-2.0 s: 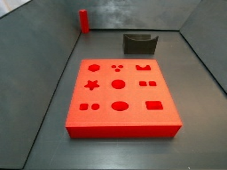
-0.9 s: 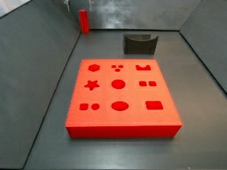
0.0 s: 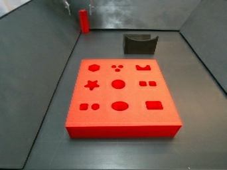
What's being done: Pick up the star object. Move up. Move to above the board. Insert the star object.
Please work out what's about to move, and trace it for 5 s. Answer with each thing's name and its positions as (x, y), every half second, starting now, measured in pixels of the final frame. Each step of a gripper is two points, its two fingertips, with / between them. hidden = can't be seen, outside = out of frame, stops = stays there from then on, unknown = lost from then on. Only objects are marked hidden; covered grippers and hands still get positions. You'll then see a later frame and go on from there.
red star peg: (84, 22) (83, 21) (82, 21) (82, 21) (82, 17) (81, 12) (81, 5) (79, 1) hidden hidden hidden
gripper: (90, 14)/(72, 15) (87, 16)/(76, 16) (85, 15)/(78, 16) (86, 15)/(78, 15) (86, 10)/(78, 10) (85, 4)/(77, 5) outside outside outside outside outside

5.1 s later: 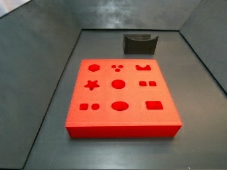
red star peg: hidden hidden (101, 0) (108, 2) (99, 13) (92, 26) (92, 46) (93, 67) (91, 68) (91, 69) (91, 71)
gripper: outside outside outside outside outside (103, 16)/(83, 15) (103, 44)/(85, 44) (103, 57)/(86, 58) (100, 59)/(83, 59) (101, 61)/(85, 59) (102, 61)/(86, 58)

